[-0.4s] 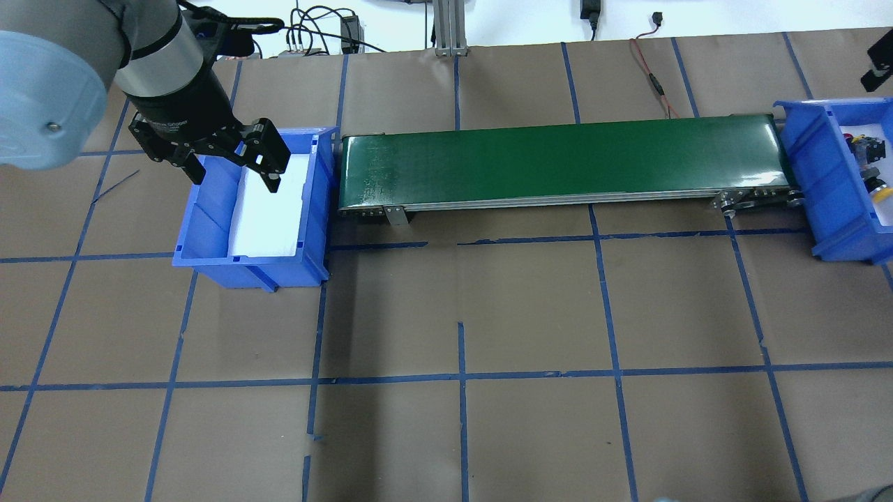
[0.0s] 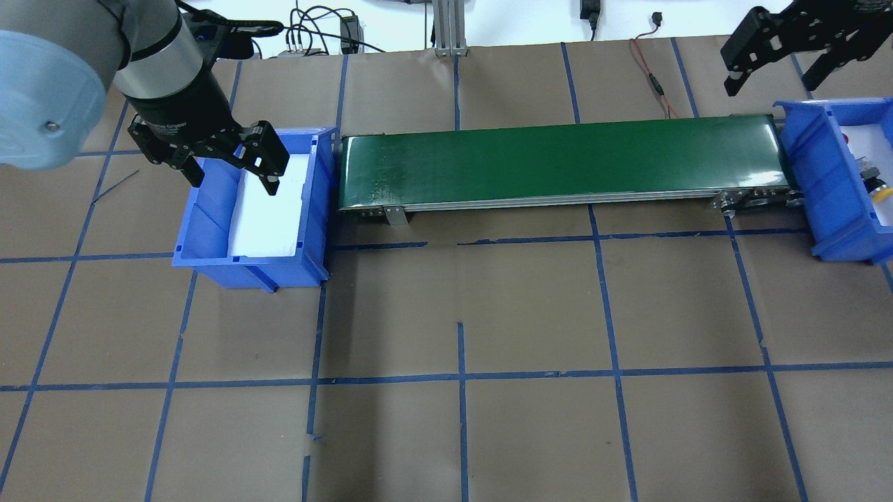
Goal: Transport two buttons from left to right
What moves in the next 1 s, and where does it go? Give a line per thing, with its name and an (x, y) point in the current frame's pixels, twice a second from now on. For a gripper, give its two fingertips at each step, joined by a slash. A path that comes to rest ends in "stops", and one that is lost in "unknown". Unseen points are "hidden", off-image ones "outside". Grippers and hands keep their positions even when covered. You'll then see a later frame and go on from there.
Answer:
robot's right gripper: (735, 89)/(808, 84) (652, 115)/(723, 106) (617, 137)/(685, 128)

